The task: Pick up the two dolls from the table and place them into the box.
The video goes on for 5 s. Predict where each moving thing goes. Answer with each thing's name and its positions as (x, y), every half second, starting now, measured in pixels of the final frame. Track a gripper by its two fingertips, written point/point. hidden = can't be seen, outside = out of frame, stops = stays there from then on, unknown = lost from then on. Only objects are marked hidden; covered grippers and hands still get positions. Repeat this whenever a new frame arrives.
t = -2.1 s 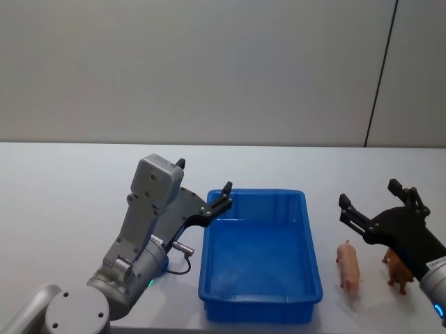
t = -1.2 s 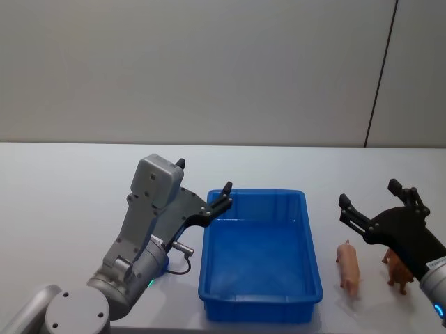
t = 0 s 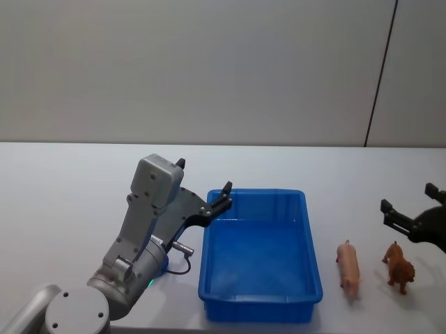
brown toy lion: (399, 267) (399, 267) (399, 267) (399, 267) (399, 267) (399, 263) (397, 247) (380, 208) (328, 195) (293, 225) (246, 266)
robot's right gripper: (382, 207)/(424, 191) (393, 227)/(432, 208) (392, 251)/(428, 228) (389, 266)/(423, 241) (385, 275)/(419, 250) (387, 277)/(407, 262) (392, 260)/(407, 250) (376, 217)/(393, 206) (319, 208)/(334, 196) (290, 234)/(308, 217) (282, 247)/(314, 217)

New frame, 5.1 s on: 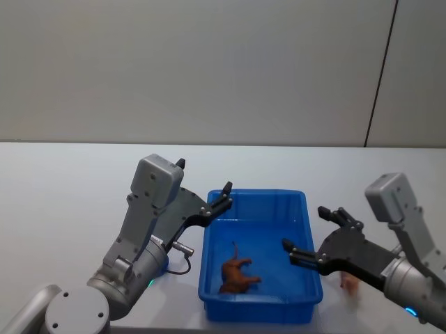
pink toy pig: (348, 268) (348, 268) (348, 268) (348, 268) (347, 265) (344, 261) (342, 258) (342, 228) (332, 201) (298, 210) (271, 240)
robot's right gripper: (285, 246)/(318, 215) (313, 247)/(348, 218) (333, 257)/(367, 231) (337, 275)/(371, 250) (338, 287)/(373, 263) (340, 289)/(362, 276) (344, 280)/(353, 276) (346, 247)/(355, 243) (335, 219)/(344, 215) (303, 231)/(312, 225) (279, 242)/(302, 225)

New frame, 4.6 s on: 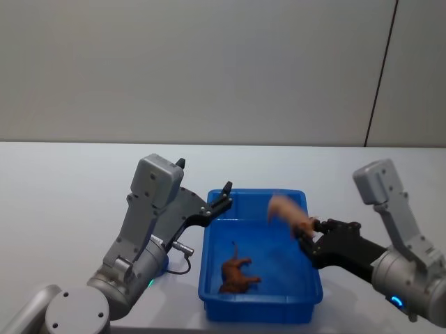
pink toy pig: (291, 216) (266, 246) stops
small blue toy: (155, 262) (155, 262) (155, 262) (155, 262) (155, 262) (155, 262) (155, 262) (155, 262) (157, 261) (158, 259) (162, 251)
robot's left gripper: (180, 161)/(225, 183) (180, 161)/(225, 183) (180, 161)/(225, 183) (177, 165)/(222, 187) (150, 196)/(196, 214) (130, 223)/(174, 240) (130, 233)/(169, 250) (130, 239)/(166, 256) (135, 242)/(168, 260) (150, 250)/(169, 262) (157, 242)/(171, 253)
robot's right gripper: (297, 234)/(307, 227) (278, 241)/(304, 222) (297, 229)/(333, 206) (315, 228)/(350, 204) (320, 228)/(355, 204) stops

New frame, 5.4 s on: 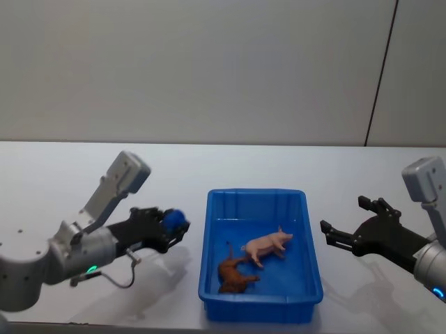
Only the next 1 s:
small blue toy: (173, 223) (214, 197) (232, 227)
robot's left gripper: (171, 213)/(183, 223) (211, 185)/(224, 199) (231, 167)/(256, 195)

